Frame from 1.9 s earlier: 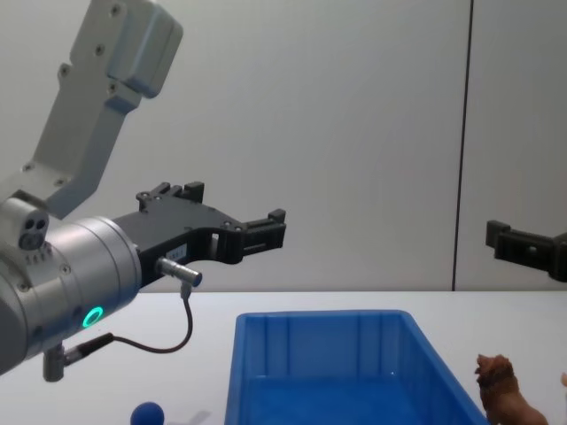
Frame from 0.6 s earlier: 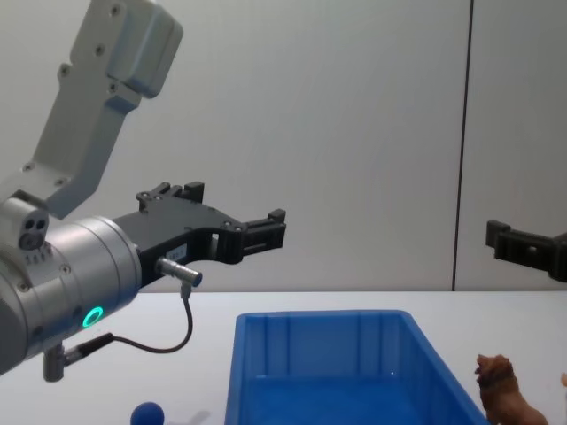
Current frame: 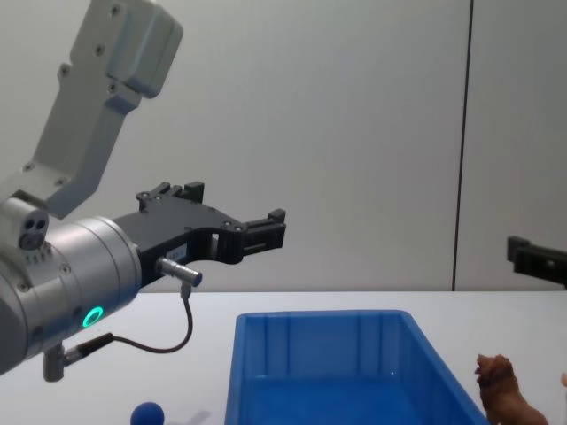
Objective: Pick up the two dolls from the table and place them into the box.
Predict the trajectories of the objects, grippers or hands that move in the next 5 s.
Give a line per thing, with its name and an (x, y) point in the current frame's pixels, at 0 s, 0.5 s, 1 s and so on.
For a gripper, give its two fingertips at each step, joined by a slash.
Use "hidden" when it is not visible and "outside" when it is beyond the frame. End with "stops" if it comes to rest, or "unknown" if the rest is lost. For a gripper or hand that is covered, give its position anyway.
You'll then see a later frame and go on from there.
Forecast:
pink toy pig: (565, 383) (565, 383) (565, 383) hidden (565, 384) (562, 378) (553, 338) (508, 295) (426, 348) (390, 412) (390, 417)
right gripper: (514, 248)/(565, 236) (546, 301)/(565, 284) (561, 350)/(565, 329) (554, 383)/(565, 360) (552, 409)/(565, 388) (563, 407)/(565, 392) (549, 350)/(565, 336) (500, 299)/(531, 285) (408, 281)/(450, 265) (325, 300)/(386, 274) (336, 312)/(408, 284)

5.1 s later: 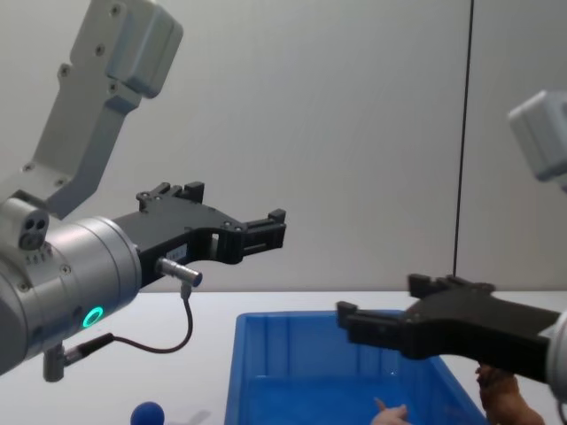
brown toy lion: (506, 397) (506, 397) (506, 397) (506, 397) (506, 397) (500, 391) (495, 352) (459, 291) (395, 340) (331, 390) (306, 410)
right gripper: (343, 313)/(415, 285) (425, 313)/(504, 287) (480, 342)/(562, 318) (494, 391)/(565, 366) (489, 423)/(553, 405) (496, 419)/(535, 413) (491, 378)/(530, 368) (462, 308)/(503, 299) (439, 303)/(494, 292) (416, 298)/(484, 285) (422, 296)/(497, 284)

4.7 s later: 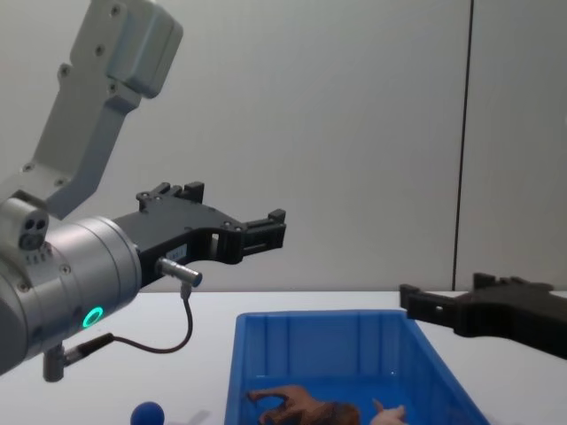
blue rounded toy: (147, 416) (147, 416) (147, 416) (147, 416) (147, 416) (147, 416) hidden (150, 414) (165, 386) (196, 324) (236, 269)
left gripper: (197, 190)/(279, 219) (188, 201)/(271, 228) (179, 212)/(262, 237) (150, 256)/(234, 281) (124, 303)/(208, 326) (115, 352)/(197, 375) (126, 384)/(192, 405) (141, 399)/(180, 411) (158, 371)/(183, 378) (189, 303)/(211, 309) (227, 242)/(250, 248)
right gripper: (407, 296)/(480, 282) (432, 296)/(508, 284) (457, 297)/(536, 286) (459, 297)/(539, 286) stops

